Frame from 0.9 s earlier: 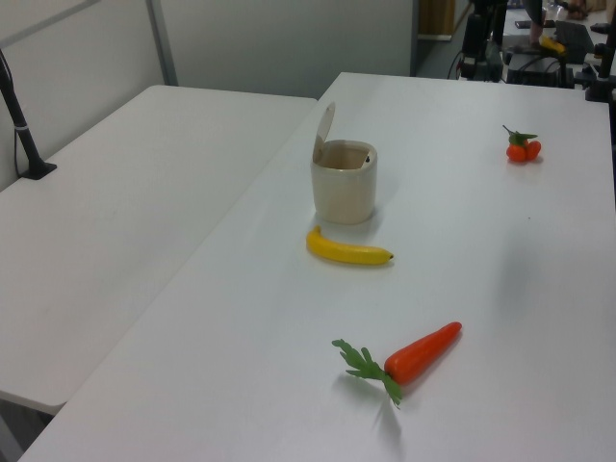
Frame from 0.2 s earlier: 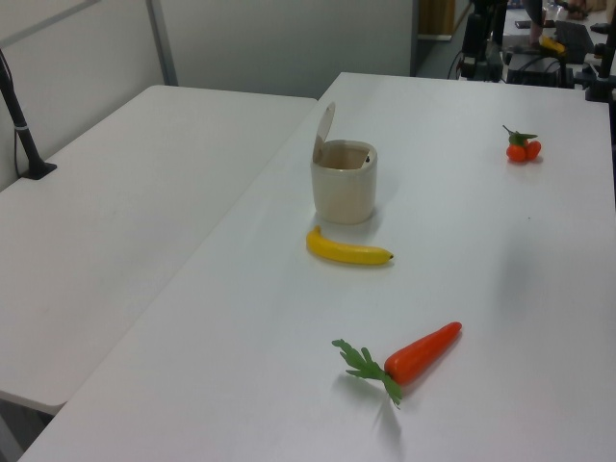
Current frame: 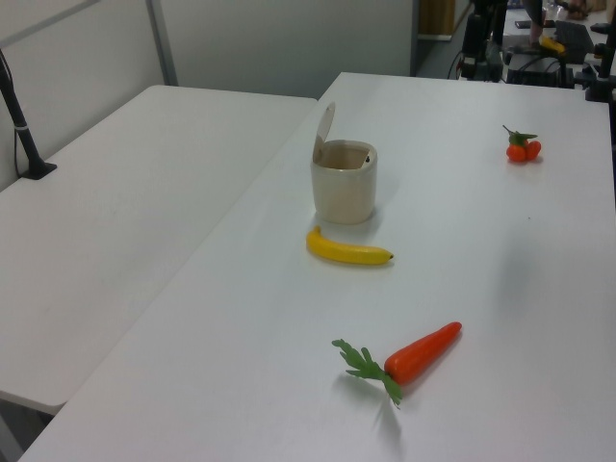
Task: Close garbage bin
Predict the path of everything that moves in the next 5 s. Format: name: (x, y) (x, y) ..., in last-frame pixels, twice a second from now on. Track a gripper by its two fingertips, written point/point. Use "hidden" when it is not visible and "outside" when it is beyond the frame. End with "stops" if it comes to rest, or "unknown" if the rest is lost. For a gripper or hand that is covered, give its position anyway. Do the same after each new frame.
gripper: (476, 62)/(466, 77) (473, 70)/(468, 79) (467, 76)/(467, 77) (444, 73)/(444, 73) (420, 71)/(420, 71) (388, 71)/(388, 71) (357, 74)/(357, 74) (344, 84)/(344, 84) (336, 88)/(335, 88) (325, 96)/(325, 96) (323, 101)/(322, 101)

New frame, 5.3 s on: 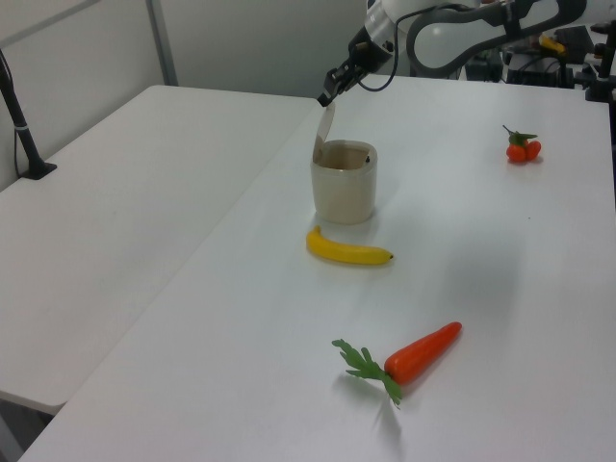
cream garbage bin lid: (324, 132) (331, 135) (335, 139) (338, 145) (342, 153) stops
gripper: (323, 104)/(322, 104) (336, 118)/(335, 118) (338, 127)/(337, 128) (345, 139)/(345, 140) (354, 151)/(353, 152) (354, 152)/(354, 153) (355, 154)/(354, 154) (355, 151)/(354, 151) (379, 123)/(376, 124) (429, 97)/(411, 109) (483, 64)/(465, 77)

